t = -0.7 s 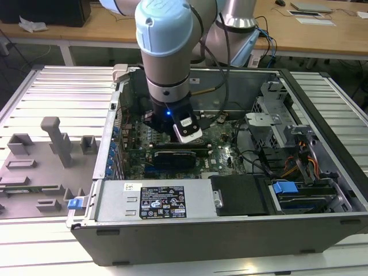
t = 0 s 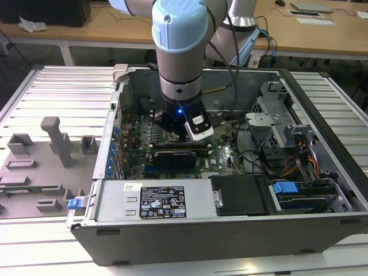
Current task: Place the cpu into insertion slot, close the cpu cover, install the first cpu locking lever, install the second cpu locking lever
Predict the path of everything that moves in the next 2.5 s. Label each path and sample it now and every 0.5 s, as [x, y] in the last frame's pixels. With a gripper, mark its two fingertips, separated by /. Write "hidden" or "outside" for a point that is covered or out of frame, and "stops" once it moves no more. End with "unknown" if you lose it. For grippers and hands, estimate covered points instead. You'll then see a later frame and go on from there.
gripper: [183, 139]/[183, 139] [184, 134]/[184, 134] [185, 132]/[185, 132] [185, 129]/[185, 129] [186, 125]/[186, 125] [186, 124]/[186, 124]

